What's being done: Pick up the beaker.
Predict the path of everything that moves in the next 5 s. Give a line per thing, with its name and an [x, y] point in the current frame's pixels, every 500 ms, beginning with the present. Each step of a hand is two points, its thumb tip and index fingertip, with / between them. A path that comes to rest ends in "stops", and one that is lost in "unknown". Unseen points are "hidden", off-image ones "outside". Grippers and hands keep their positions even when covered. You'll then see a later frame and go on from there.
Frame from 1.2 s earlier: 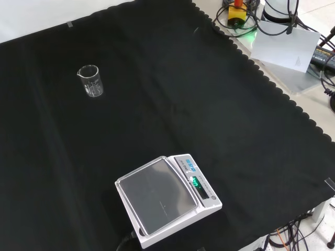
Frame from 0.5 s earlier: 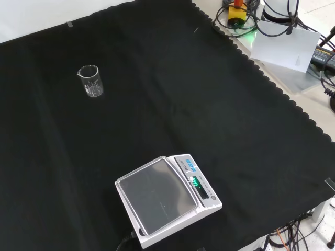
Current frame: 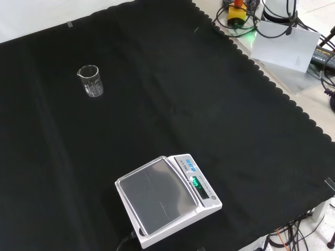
white five-fingered robot hand: outside outside [89, 11]/[138, 24] [77, 23]/[124, 35] [65, 35]/[110, 47] [58, 47]/[102, 57] [59, 58]/[103, 66] [59, 64]/[102, 72] [61, 72]/[103, 78] [62, 80]/[104, 84] [65, 85]/[104, 88]

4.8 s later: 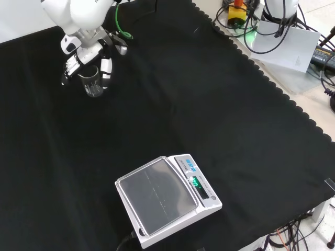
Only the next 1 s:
white five-fingered robot hand: [63, 84]/[105, 88] [68, 87]/[103, 88] [73, 83]/[105, 88]

